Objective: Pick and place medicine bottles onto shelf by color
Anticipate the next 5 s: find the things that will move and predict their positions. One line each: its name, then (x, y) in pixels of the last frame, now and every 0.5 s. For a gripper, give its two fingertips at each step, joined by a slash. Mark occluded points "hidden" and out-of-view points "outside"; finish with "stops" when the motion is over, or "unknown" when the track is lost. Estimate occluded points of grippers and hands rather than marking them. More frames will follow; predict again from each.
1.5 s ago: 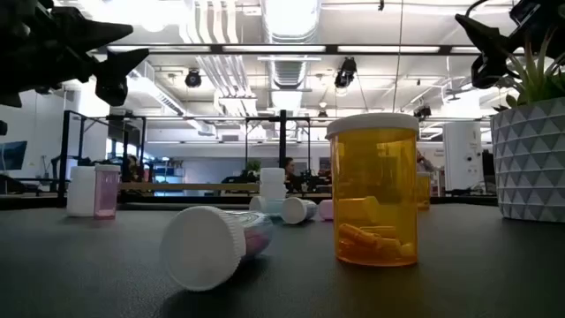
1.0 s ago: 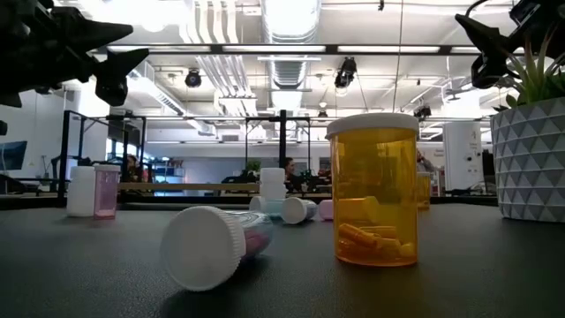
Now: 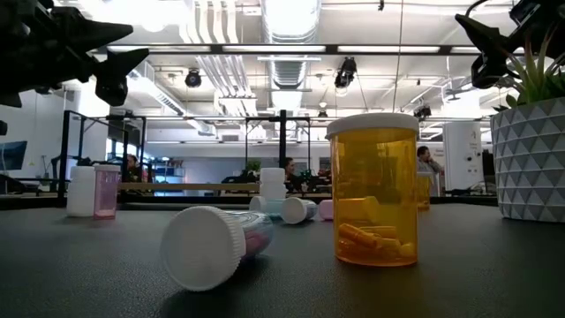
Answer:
left gripper: (149, 51)/(133, 28) (149, 51)/(133, 28) (149, 51)/(133, 28) (149, 51)/(133, 28) (149, 51)/(133, 28) (149, 51)/(133, 28) (149, 51)/(133, 28) (146, 45)/(129, 22) (139, 27)/(127, 6) (149, 38)/(144, 18) (173, 68)/(176, 46)

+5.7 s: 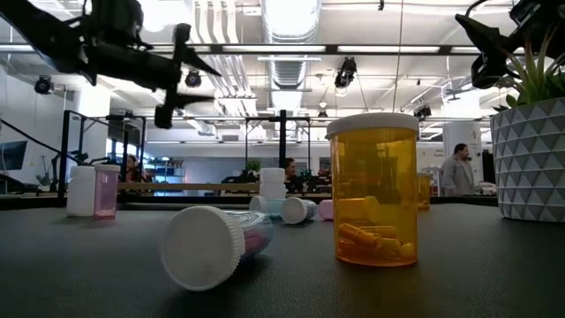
white medicine bottle: (83, 191) (83, 191) (83, 191) (83, 191) (83, 191) (83, 191) (83, 191) (83, 191) (86, 191) (96, 187) (116, 176)
left gripper: (215, 98)/(222, 76) (212, 123)/(224, 102) (172, 126)/(194, 114) (120, 135)/(152, 131) (82, 147)/(121, 150) (64, 153)/(116, 158) (51, 156)/(120, 162) (51, 177)/(120, 180) (64, 183)/(114, 185) (80, 183)/(116, 183) (101, 173)/(134, 172)

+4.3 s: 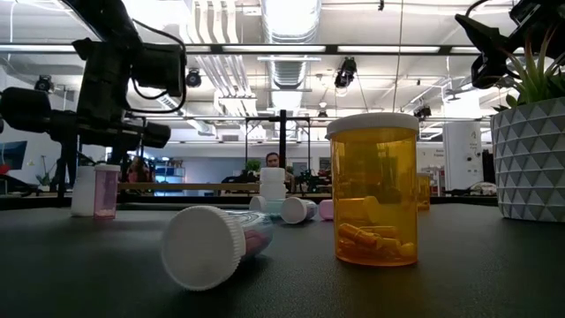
white medicine bottle: (87, 191) (108, 180) (128, 169) (150, 158) (170, 149) (162, 152) (154, 156) (157, 160) (151, 167) stops
left gripper: (72, 187)/(109, 187) (92, 177)/(127, 177) (113, 166)/(144, 166) (136, 156)/(163, 155) (158, 146)/(180, 146) (152, 149)/(171, 150) (146, 154)/(160, 154) (153, 158)/(160, 159) (148, 164)/(155, 166) stops

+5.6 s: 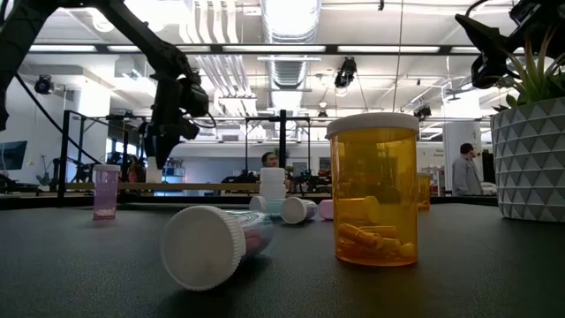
pink pill bottle with white cap: (106, 192) (106, 192) (106, 192) (106, 192) (106, 192) (106, 192) (106, 192) (106, 192) (109, 191) (124, 180) (144, 162)
left gripper: (147, 164)/(161, 170) (169, 145)/(181, 146) (197, 110)/(220, 106) (185, 115)/(216, 112) (162, 125)/(203, 121) (115, 137)/(169, 140) (83, 160)/(145, 166) (85, 185)/(139, 187) (96, 192)/(129, 193) (113, 181)/(136, 182) (134, 163)/(155, 164)

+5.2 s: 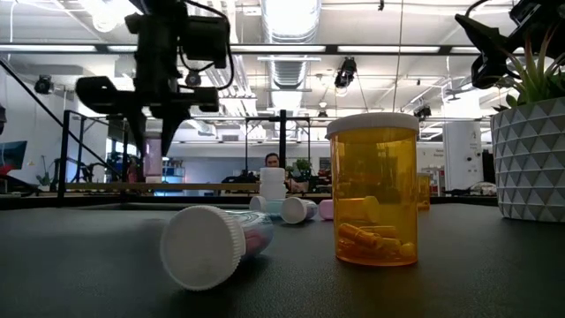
pink pill bottle with white cap: (153, 155) (167, 157) (177, 161) (177, 168) stops
left gripper: (143, 155)/(163, 156) (158, 157)/(176, 158) (169, 161)/(183, 162) (170, 168)/(183, 170) (172, 171)/(186, 173) (173, 171)/(186, 174) (174, 171)/(187, 174) (173, 170)/(192, 172) (181, 149)/(203, 149) (192, 91)/(213, 88) (211, 49)/(231, 42)

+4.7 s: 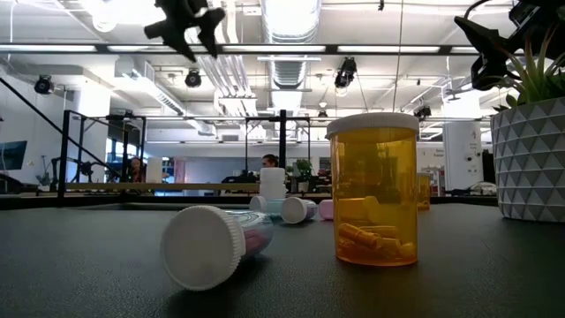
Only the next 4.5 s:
left gripper: (195, 61)/(215, 57) (222, 41)/(241, 31) (245, 21)/(262, 4) (252, 11)/(256, 0) outside outside outside outside outside outside
right gripper: (455, 19)/(462, 20) (455, 19)/(462, 20) (455, 19)/(462, 20) (451, 23)/(458, 24) (457, 11)/(462, 10) (453, 25)/(449, 18) (449, 40)/(437, 26) (441, 69)/(418, 54) (436, 109)/(407, 97) (436, 147)/(403, 139)

